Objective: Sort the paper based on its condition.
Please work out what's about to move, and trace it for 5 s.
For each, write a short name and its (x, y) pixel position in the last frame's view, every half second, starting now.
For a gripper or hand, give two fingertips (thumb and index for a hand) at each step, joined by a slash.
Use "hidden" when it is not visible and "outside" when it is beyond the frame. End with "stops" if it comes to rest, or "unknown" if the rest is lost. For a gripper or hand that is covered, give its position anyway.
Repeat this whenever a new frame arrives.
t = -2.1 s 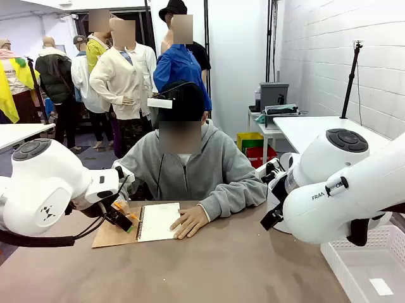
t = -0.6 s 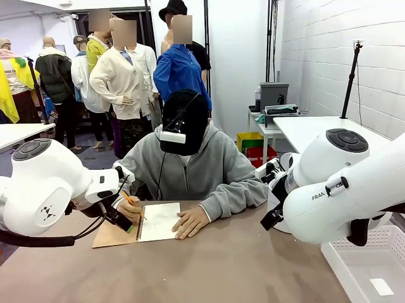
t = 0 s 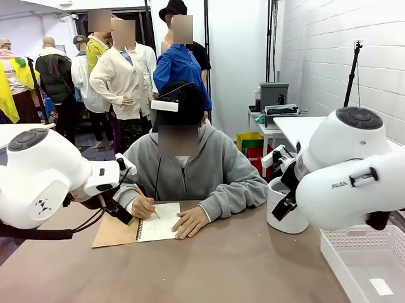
orange pencil: (147, 201) (151, 201) (153, 200) (154, 199) (149, 199) (150, 200) (144, 200) (149, 202) (146, 200) (128, 202) (127, 225)
hand on the left: (154, 208)/(153, 211) (158, 208)/(157, 212) (159, 207)/(158, 211) (161, 207)/(159, 210) (156, 206)/(154, 210) (156, 207)/(154, 212) (150, 208)/(148, 212) (156, 210)/(153, 214) (153, 207)/(150, 211) (136, 210)/(132, 217) (130, 233)/(123, 247)
hand on the right: (172, 230)/(176, 238) (172, 230)/(176, 238) (172, 230)/(176, 238) (172, 230)/(176, 238) (172, 230)/(176, 238) (172, 230)/(176, 238) (172, 230)/(176, 238) (172, 230)/(176, 238) (172, 230)/(176, 238) (168, 230)/(171, 239) (151, 227)/(152, 242)
robot's left gripper: (133, 225)/(115, 210) (130, 216)/(112, 199) (129, 218)/(111, 201) (136, 214)/(117, 200) (125, 189)/(108, 176) (106, 164)/(90, 152) (97, 153)/(81, 141) (96, 154)/(80, 142) (71, 148)/(59, 135) stops
robot's right gripper: (297, 202)/(277, 219) (302, 200)/(284, 221) (302, 198)/(284, 218) (278, 194)/(259, 213) (258, 174)/(240, 191) (257, 143)/(239, 158) (260, 128)/(242, 142) (261, 126)/(242, 140) (272, 126)/(250, 138) (274, 123)/(252, 135) (274, 123)/(252, 135)

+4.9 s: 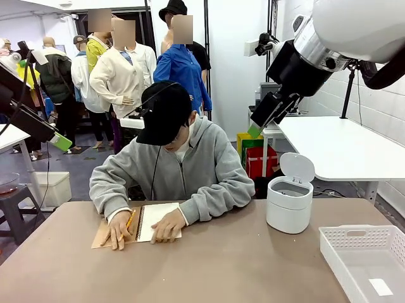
orange pencil: (127, 226) (131, 220) (132, 218) (132, 218) (131, 218) (130, 222) (130, 221) (130, 218) (130, 217) (119, 223) (120, 231)
white paper sheet: (160, 222) (160, 221) (160, 221) (160, 220) (159, 217) (156, 209) (158, 201) (163, 193) (169, 200) (174, 197) (171, 186)
hand on the left: (129, 235)/(121, 249) (134, 228)/(129, 241) (134, 223)/(134, 239) (134, 223)/(134, 238) (134, 223)/(134, 238) (134, 224)/(134, 238) (133, 224)/(134, 238) (132, 225)/(134, 238) (132, 224)/(132, 238) (119, 221)/(109, 233) (132, 200)/(128, 207)
hand on the right: (152, 227)/(153, 242) (148, 227)/(148, 242) (146, 229)/(144, 234) (145, 230)/(142, 236) (152, 226)/(149, 231) (163, 214)/(166, 216) (169, 207)/(174, 206) (172, 203)/(178, 200) (177, 208)/(182, 204) (179, 203)/(185, 203) (176, 186)/(176, 194)

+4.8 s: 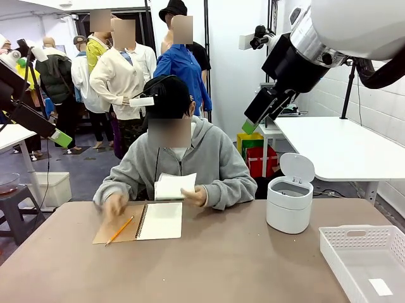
orange pencil: (120, 231) (120, 231) (120, 231) (120, 231) (120, 231) (120, 231) (120, 231) (119, 231) (118, 220) (125, 196) (138, 191)
white paper sheet: (175, 187) (166, 185) (165, 184) (178, 182) (214, 182) (221, 198) (229, 214) (234, 223) stops
hand on the left: (123, 207)/(115, 215) (147, 189)/(149, 195) (163, 179)/(173, 184) (175, 173)/(188, 178) (156, 172)/(178, 179) (145, 194)/(152, 200) (133, 215)/(126, 220) (124, 229)/(111, 233) (122, 221)/(114, 222) (130, 200)/(130, 201) (144, 194)/(149, 200)
hand on the right: (181, 190)/(184, 199) (168, 179)/(165, 186) (162, 173)/(156, 177) (173, 180)/(172, 187) (204, 175)/(209, 177) (197, 187)/(201, 189) (190, 198)/(192, 202) (185, 205)/(187, 209) (184, 204)/(186, 209) (177, 205)/(177, 211) (169, 209)/(166, 215)
robot's right gripper: (270, 119)/(246, 131) (270, 119)/(246, 131) (270, 119)/(246, 131) (270, 119)/(246, 131) (270, 119)/(246, 131) (270, 119)/(246, 131) (270, 119)/(246, 131) (270, 119)/(246, 131) (270, 119)/(246, 131) (267, 138)/(243, 149) (259, 174)/(236, 184)

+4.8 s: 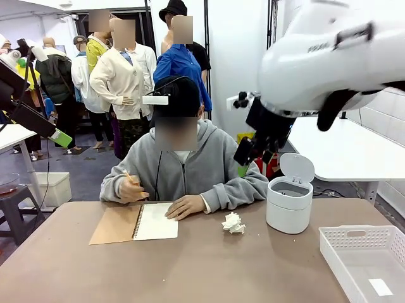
orange pencil: (135, 186) (143, 198) (151, 211) (151, 211) (151, 210) (152, 210) (154, 209) (152, 209) (151, 208) (153, 208) (155, 208)
white paper sheet: (234, 223) (234, 223) (234, 223) (234, 223) (234, 223) (234, 224) (235, 222) (235, 209) (235, 197) (258, 180) (279, 177)
hand on the left: (140, 189)/(147, 195) (149, 202)/(153, 208) (157, 215)/(158, 221) (157, 214)/(158, 221) (156, 214)/(156, 220) (158, 215)/(158, 221) stops
robot's right gripper: (264, 163)/(240, 173) (249, 184)/(227, 195) (245, 183)/(224, 194) (246, 207)/(225, 216) (246, 219)/(227, 228) (241, 226)/(222, 235) (238, 228)/(225, 234) (235, 225)/(231, 227) (235, 201)/(234, 201) (262, 183)/(261, 183) (284, 179)/(283, 179)

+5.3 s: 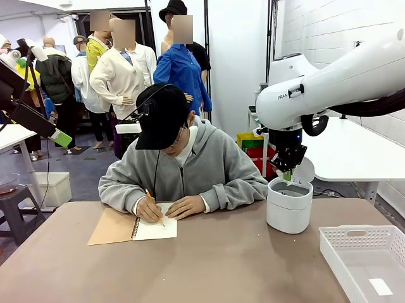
orange pencil: (156, 208) (156, 208) (155, 205) (155, 203) (152, 207) (152, 208) (152, 208) (151, 209) (154, 209) (144, 203) (123, 220)
hand on the left: (161, 214)/(159, 220) (162, 213)/(159, 220) (162, 211)/(159, 217) (161, 210)/(159, 215) (158, 213)/(155, 219) (157, 214)/(154, 220) (157, 214)/(154, 220) (157, 215)/(154, 221) (160, 216)/(158, 221) (151, 210)/(147, 215) (130, 231)/(125, 242)
hand on the right: (169, 210)/(166, 215) (169, 210)/(166, 215) (169, 210)/(166, 215) (169, 210)/(166, 215) (169, 210)/(166, 215) (169, 210)/(166, 215) (169, 210)/(166, 215) (169, 210)/(166, 215) (169, 210)/(166, 215) (169, 210)/(166, 215) (161, 217)/(163, 234)
robot's right gripper: (289, 179)/(288, 180) (290, 178)/(285, 181) (297, 175)/(280, 183) (301, 188)/(280, 198) (292, 176)/(271, 187) (293, 177)/(271, 188) (261, 176)/(240, 188) (225, 149)/(205, 160) (217, 129)/(197, 136) (218, 123)/(199, 130) (220, 126)/(201, 134)

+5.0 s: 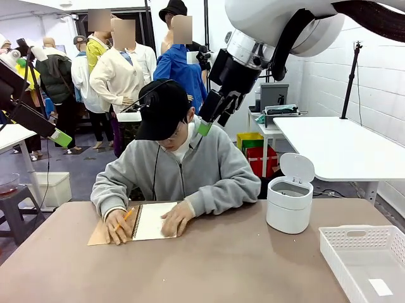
orange pencil: (123, 220) (125, 220) (125, 220) (125, 220) (125, 220) (125, 220) (125, 220) (125, 220) (125, 220) (126, 214) (128, 200)
white paper sheet: (156, 221) (156, 221) (156, 221) (156, 220) (156, 218) (156, 215) (156, 212) (157, 207) (164, 199) (167, 194) (161, 190)
hand on the left: (130, 231)/(125, 242) (131, 232)/(127, 241) (131, 231)/(127, 240) (131, 231)/(127, 240) (131, 231)/(127, 240) (131, 231)/(127, 240) (132, 231)/(127, 240) (132, 231)/(127, 240) (132, 231)/(127, 240) (133, 224)/(131, 232) (137, 205)/(139, 211)
hand on the right: (161, 217)/(163, 234) (140, 226)/(139, 241) (140, 227)/(141, 241) (140, 228)/(137, 241) (145, 223)/(145, 234) (150, 218)/(152, 228) (156, 212)/(160, 219) (166, 206)/(171, 205) (172, 202)/(177, 202) (177, 198)/(179, 199) (179, 193)/(175, 198)

